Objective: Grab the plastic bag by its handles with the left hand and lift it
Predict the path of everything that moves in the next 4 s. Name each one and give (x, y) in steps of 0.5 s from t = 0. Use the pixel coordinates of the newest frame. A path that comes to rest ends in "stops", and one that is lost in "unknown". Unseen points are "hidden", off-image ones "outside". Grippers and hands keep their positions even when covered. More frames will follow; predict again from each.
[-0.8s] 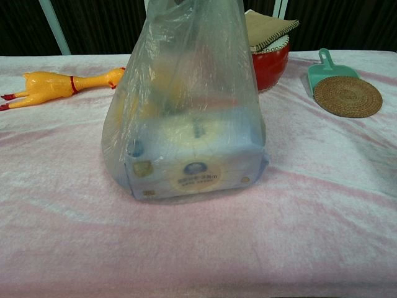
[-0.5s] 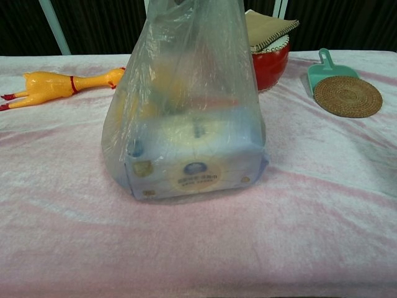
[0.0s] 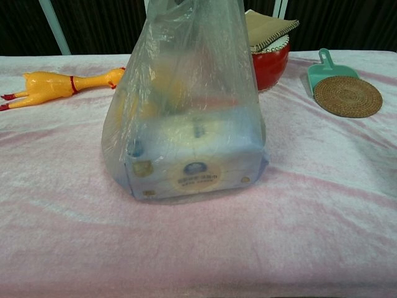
translucent plastic bag with groceries: (187, 104) (187, 104) (187, 104) (190, 104) (196, 101) (218, 94) (242, 83) (232, 71) (234, 55)

